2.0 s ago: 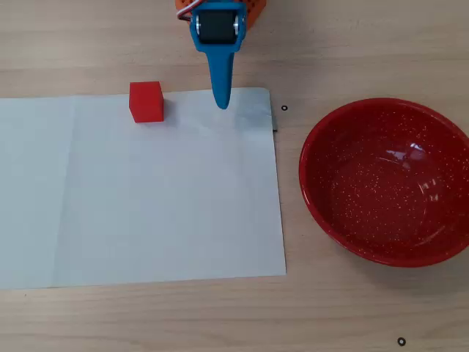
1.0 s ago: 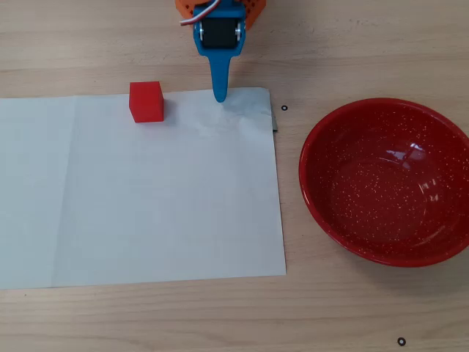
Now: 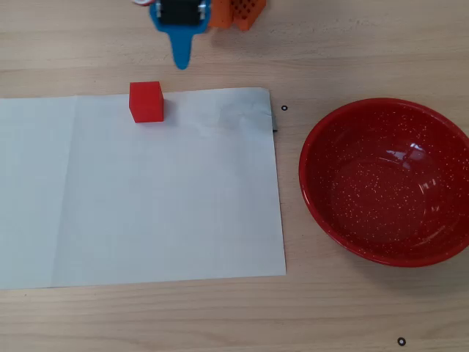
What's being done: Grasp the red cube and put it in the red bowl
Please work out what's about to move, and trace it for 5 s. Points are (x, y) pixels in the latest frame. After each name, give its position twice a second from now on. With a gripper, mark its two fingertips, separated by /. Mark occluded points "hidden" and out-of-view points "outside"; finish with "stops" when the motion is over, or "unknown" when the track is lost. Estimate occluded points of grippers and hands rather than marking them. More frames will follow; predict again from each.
red cube: (147, 102) (147, 102) (147, 102) (147, 102) (147, 102) (147, 102) (147, 102) (146, 100) (145, 98) (145, 94) (151, 84)
blue gripper: (182, 68)/(182, 65) (150, 67)/(152, 62) (146, 88)/(148, 63) (142, 108)/(143, 63) (139, 128)/(140, 65) (144, 139)/(142, 74) (149, 147)/(144, 82) (149, 140)/(144, 84) (148, 131)/(144, 84) (148, 121)/(145, 83) (154, 110)/(149, 74)

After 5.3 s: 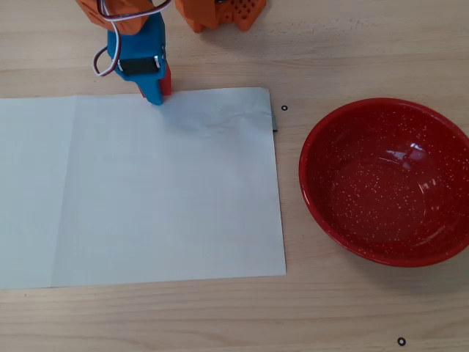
red cube: (154, 78) (148, 75) (192, 75) (336, 77) (374, 132) (381, 166) (386, 190) (391, 215) stops
blue gripper: (158, 104)/(152, 69) (151, 107)/(149, 66) (194, 113)/(193, 64) (356, 115)/(329, 66) (400, 162)/(363, 122) (364, 142)/(334, 99) (315, 103)/(295, 54) (267, 64)/(256, 9) (225, 90)/(223, 39) (217, 110)/(217, 71) (222, 111)/(221, 92)

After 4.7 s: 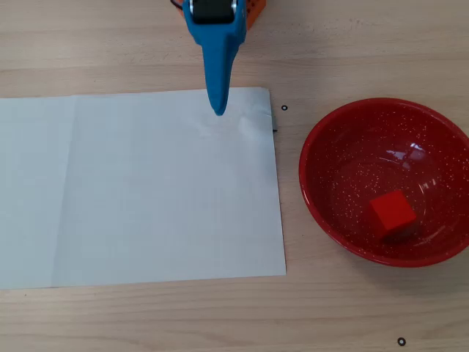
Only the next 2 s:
blue gripper: (219, 114)/(218, 82) (224, 110)/(223, 99) stops

